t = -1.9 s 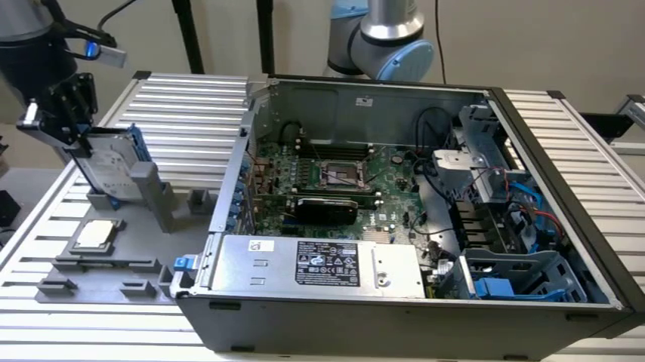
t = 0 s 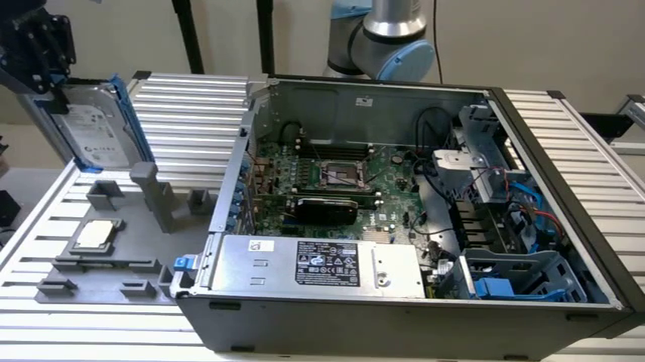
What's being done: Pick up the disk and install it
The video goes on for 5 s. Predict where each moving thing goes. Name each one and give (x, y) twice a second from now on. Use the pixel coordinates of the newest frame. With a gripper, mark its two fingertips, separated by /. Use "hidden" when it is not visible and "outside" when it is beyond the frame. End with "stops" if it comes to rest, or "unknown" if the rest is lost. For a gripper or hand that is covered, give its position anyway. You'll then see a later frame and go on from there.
hard disk in blue caddy: (98, 125) (98, 112) (103, 98) (113, 83) (125, 69) (137, 56) (153, 53) (171, 53) (189, 56) (207, 59) (227, 63)
gripper: (67, 108)/(67, 108) (68, 93)/(68, 93) (75, 78)/(75, 78) (87, 61)/(87, 61) (98, 44)/(98, 44) (111, 29)/(111, 29) (128, 23)/(128, 23) (147, 24)/(147, 24) (167, 27)/(167, 27) (186, 32)/(186, 32) (207, 37)/(207, 37)

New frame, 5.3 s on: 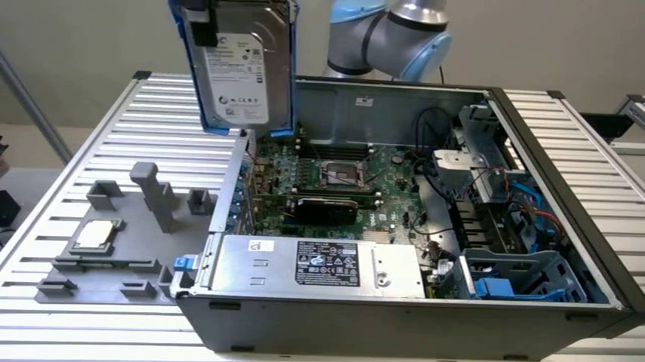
hard disk in blue caddy: (240, 66) (261, 71) (283, 77) (306, 82) (329, 89) (351, 95) (373, 100) (402, 107) (431, 114) (457, 121) (482, 128)
gripper: (219, 40)/(219, 40) (241, 45)/(241, 45) (262, 51)/(262, 51) (285, 57)/(285, 57) (307, 63)/(307, 63) (330, 70)/(330, 70) (355, 76)/(355, 76) (380, 81)/(380, 81) (406, 87)/(406, 87) (433, 93)/(433, 93) (459, 101)/(459, 101)

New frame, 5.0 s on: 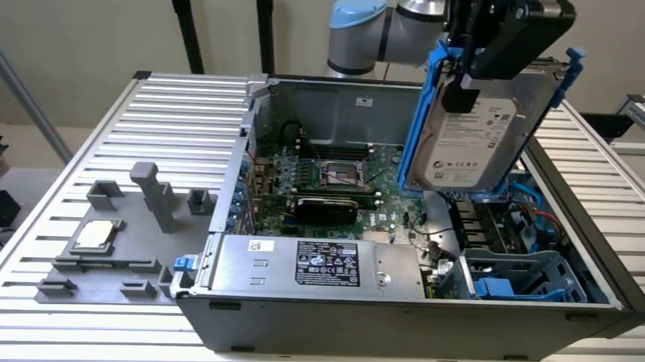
hard disk in blue caddy: (482, 128) (502, 137) (523, 146) (543, 155) (566, 174) (584, 189) (586, 194) (586, 195) (586, 195) (582, 198) (577, 203)
gripper: (459, 101)/(459, 101) (482, 111)/(482, 111) (506, 123)/(506, 123) (529, 136)/(529, 136) (553, 149)/(553, 149) (576, 164)/(576, 164) (578, 170)/(578, 170) (578, 170)/(578, 170) (578, 170)/(578, 170) (576, 172)/(576, 172) (570, 179)/(570, 179)

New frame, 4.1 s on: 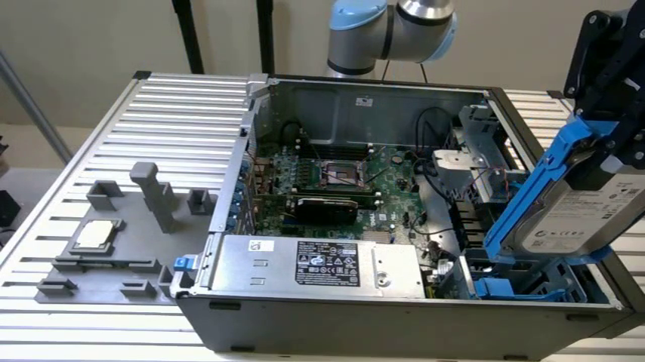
hard disk in blue caddy: (586, 195) (581, 199) (576, 204) (572, 208) (567, 212) (564, 216) (561, 220) (558, 224) (555, 228) (551, 233) (547, 239)
gripper: (578, 170)/(578, 170) (575, 173)/(575, 173) (568, 180)/(568, 180) (561, 185)/(561, 185) (558, 190)/(558, 190) (556, 194)/(556, 194) (552, 198)/(552, 198) (549, 202)/(549, 202) (546, 206)/(546, 206) (542, 209)/(542, 209) (537, 214)/(537, 214)

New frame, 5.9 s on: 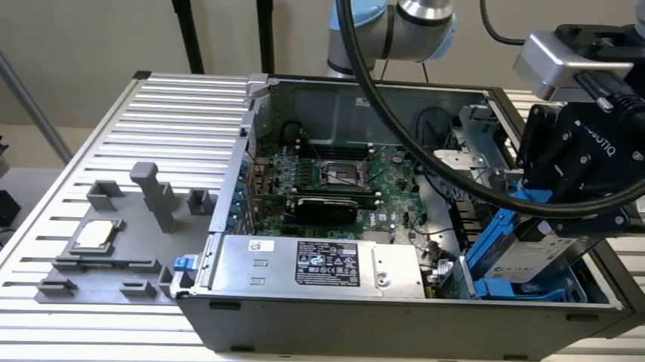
hard disk in blue caddy: (541, 247) (537, 253) (533, 258) (530, 262) (527, 266) (523, 270) (520, 274) (514, 281) (507, 289) stops
gripper: (529, 225)/(529, 225) (525, 230)/(525, 230) (520, 235)/(520, 235) (516, 241)/(516, 241) (512, 245)/(512, 245) (508, 250)/(508, 250) (504, 255)/(504, 255) (497, 244)/(510, 271) (492, 221)/(524, 290) stops

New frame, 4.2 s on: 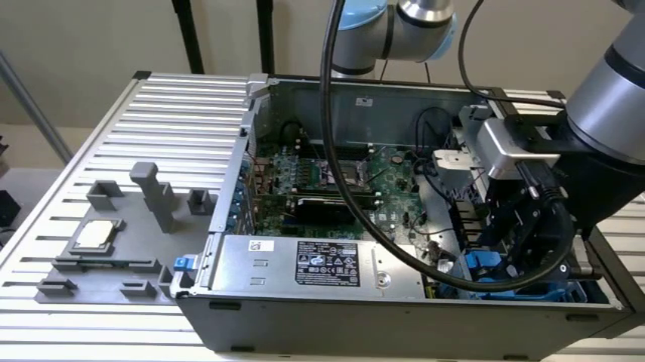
gripper: (492, 221)/(524, 290) (492, 220)/(524, 290) (492, 220)/(525, 290) (492, 220)/(524, 290) (497, 215)/(531, 285) (522, 241)/(522, 241) (539, 232)/(539, 232) (551, 227)/(551, 227) (565, 223)/(565, 223) (570, 225)/(570, 225) (565, 230)/(565, 230)

